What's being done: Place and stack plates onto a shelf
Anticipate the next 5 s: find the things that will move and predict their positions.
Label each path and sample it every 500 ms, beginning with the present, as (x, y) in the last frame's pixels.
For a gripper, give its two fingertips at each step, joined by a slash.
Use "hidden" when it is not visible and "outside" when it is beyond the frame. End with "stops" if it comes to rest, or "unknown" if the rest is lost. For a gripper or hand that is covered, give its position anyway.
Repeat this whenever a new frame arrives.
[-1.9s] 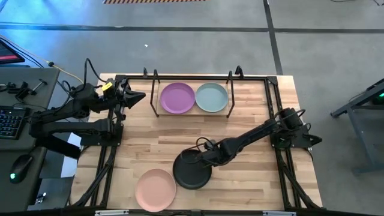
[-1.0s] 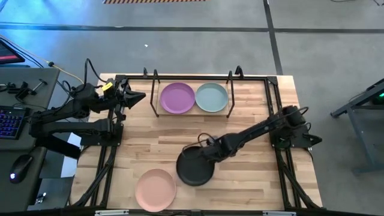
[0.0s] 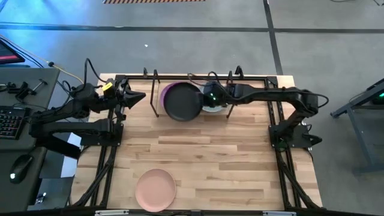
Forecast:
black plate: (183, 102) (178, 97) (176, 97) stops
robot's left gripper: (146, 94)/(146, 94) (146, 94)/(146, 94) (146, 94)/(146, 94) (145, 94)/(145, 94) (143, 93)/(143, 93) (143, 97)/(143, 97) (144, 101)/(144, 101) (144, 97)/(144, 97) (145, 98)/(145, 98) (145, 98)/(145, 98) (156, 138)/(154, 140)
robot's right gripper: (201, 102)/(201, 102) (192, 98)/(192, 98) (192, 99)/(192, 99) (188, 95)/(194, 97) (187, 94)/(193, 96) (199, 101)/(205, 97) (217, 125)/(223, 118) (234, 126)/(238, 120) (227, 119)/(228, 110) stops

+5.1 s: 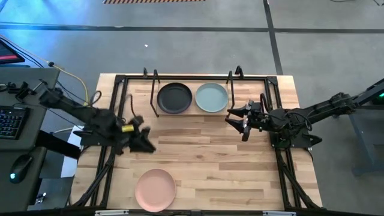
pink plate: (155, 190) (155, 190) (155, 190) (154, 188) (152, 186) (151, 185) (151, 186) (158, 176) (169, 154) (178, 139) (179, 140)
robot's left gripper: (155, 149)/(153, 151) (137, 171)/(138, 175) (141, 172)/(144, 176) (143, 173)/(146, 176) (136, 162)/(139, 166) (138, 166)/(141, 169) (139, 169)/(142, 172) (141, 170)/(141, 170) (158, 134)/(159, 134) (164, 127)/(164, 128) (167, 128)/(167, 128)
robot's right gripper: (226, 119)/(228, 111) (226, 120)/(228, 112) (226, 120)/(228, 113) (226, 120)/(228, 113) (226, 120)/(228, 113) (226, 120)/(228, 113) (226, 120)/(228, 113) (226, 120)/(228, 113) (219, 123)/(221, 118) (201, 126)/(205, 123) (193, 137)/(198, 135)

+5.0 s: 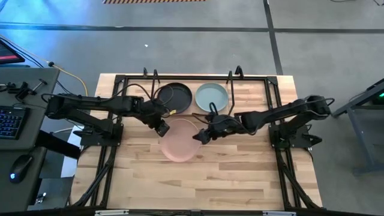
pink plate: (179, 140) (180, 140) (194, 122) (209, 103) (248, 67) (250, 86) (238, 95) (227, 93) (216, 94) (212, 97) (206, 96)
robot's left gripper: (167, 128)/(167, 128) (167, 128)/(167, 129) (154, 113)/(155, 114) (139, 96)/(140, 97) (146, 102)/(146, 102) (149, 103)/(149, 103) stops
robot's right gripper: (193, 137)/(198, 135) (196, 137)/(196, 137) (210, 125)/(210, 125) (225, 110)/(225, 110) (264, 71)/(264, 71) (271, 89)/(271, 89) (259, 96)/(259, 96) (244, 94)/(244, 94) (231, 93)/(231, 93) (227, 95)/(229, 96) (226, 97)/(231, 98)

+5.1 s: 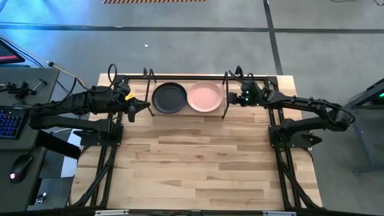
robot's left gripper: (150, 103)/(150, 103) (149, 101)/(149, 101) (153, 92)/(153, 92) (154, 108)/(154, 108) (154, 109)/(154, 109) (137, 100)/(137, 100) (146, 111)/(146, 111) (145, 113)/(145, 113) (151, 119)/(151, 119) stops
robot's right gripper: (228, 99)/(233, 100) (243, 104)/(245, 103) (229, 103)/(229, 103) (224, 105)/(224, 105) (224, 107)/(224, 107) (224, 106)/(224, 106) (224, 107)/(224, 107) (224, 107)/(224, 107) (231, 107)/(231, 107) (242, 119)/(242, 119) (250, 116)/(250, 116)

